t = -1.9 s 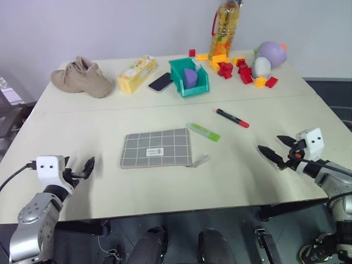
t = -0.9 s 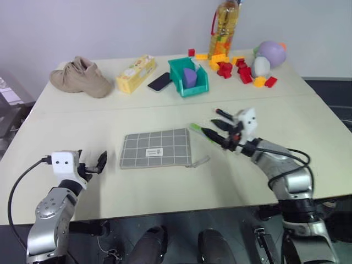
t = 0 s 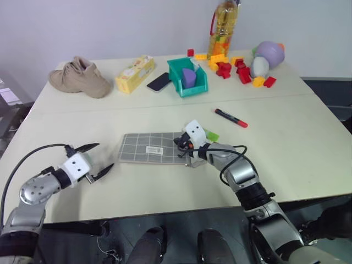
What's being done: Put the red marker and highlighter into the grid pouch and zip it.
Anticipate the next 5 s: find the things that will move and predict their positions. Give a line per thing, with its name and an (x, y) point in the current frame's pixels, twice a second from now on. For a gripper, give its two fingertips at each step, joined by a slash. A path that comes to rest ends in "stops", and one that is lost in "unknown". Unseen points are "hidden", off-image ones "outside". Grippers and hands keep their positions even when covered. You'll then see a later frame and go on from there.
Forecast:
grey grid pouch: (155, 148) (155, 148) (155, 147) (152, 129) (156, 121) (161, 120) (167, 118) (175, 113) (157, 112) (157, 118) (159, 115)
green highlighter: (203, 132) (203, 132) (203, 132) (199, 132) (201, 132) (203, 132) hidden (203, 132) (202, 131) (202, 131) (195, 119)
left gripper: (100, 144)/(114, 163) (129, 134)/(129, 162) (136, 144)/(134, 152) (131, 138)/(132, 142) (135, 135)/(136, 139) (140, 135)/(141, 140) (148, 135)/(150, 139) (153, 130)/(155, 134) (137, 126)/(140, 130) (139, 129)/(141, 133) (141, 127)/(143, 131)
right gripper: (175, 146)/(173, 140) (176, 147)/(174, 141) (177, 147)/(176, 140) (186, 129)/(198, 115) (182, 121)/(198, 109) (184, 116)/(188, 114) (163, 129)/(166, 127) (147, 142)/(150, 140) (179, 135)/(190, 119) (205, 138)/(212, 132) (201, 130)/(206, 123)

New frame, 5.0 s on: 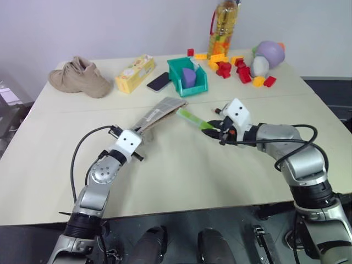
grey grid pouch: (159, 115) (162, 116) (172, 127) (175, 131) (170, 128) (168, 121) (168, 119) (168, 118) (171, 118) (178, 121) (186, 122)
green highlighter: (195, 119) (196, 120) (195, 130) (185, 133) (174, 129) (170, 121) (169, 119) (168, 118) (175, 117) hidden hidden
red and black marker: (232, 118) (232, 118) (232, 118) (232, 118) (232, 118) (233, 115) (227, 114) (203, 125) (194, 127) (187, 127) (181, 128)
left gripper: (141, 127)/(143, 131) (144, 128)/(145, 131) (156, 137)/(157, 141) (160, 142)/(160, 146) (154, 137)/(155, 140) (149, 129)/(151, 133) (148, 127)/(150, 131) (148, 125)/(150, 129) (151, 125)/(153, 129) (159, 127)/(160, 131) (168, 127)/(169, 130)
right gripper: (201, 130)/(206, 123) (201, 130)/(206, 123) (199, 137)/(203, 128) (193, 146)/(203, 129) (209, 135)/(222, 117) (226, 126)/(237, 115) (230, 124)/(235, 119) (212, 133)/(216, 126) (202, 133)/(206, 127) (193, 131)/(195, 125) (180, 130)/(184, 123)

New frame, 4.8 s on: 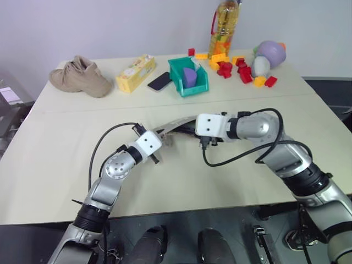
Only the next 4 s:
grey grid pouch: (181, 124) (192, 118) (202, 112) (201, 111) (179, 104) (177, 98) (180, 100) (185, 108) (181, 115)
green highlighter: hidden hidden hidden hidden hidden hidden (188, 91) (194, 100) hidden
red and black marker: (181, 128) hidden hidden hidden (175, 93) (179, 93) (182, 95) (189, 103) hidden
left gripper: (164, 129)/(166, 133) (172, 123)/(174, 127) (180, 118)/(183, 122) (180, 119)/(182, 122) (164, 117)/(166, 120) (163, 117)/(165, 120) (165, 118)/(167, 120) (166, 119)/(168, 121) (159, 126)/(162, 129)
right gripper: (179, 131)/(181, 125) (180, 129)/(188, 121) (181, 127)/(195, 117) (185, 124)/(190, 120) (207, 107)/(210, 105) (176, 124)/(186, 116) (168, 124)/(173, 120) (197, 107)/(200, 105) (219, 109)/(224, 105)

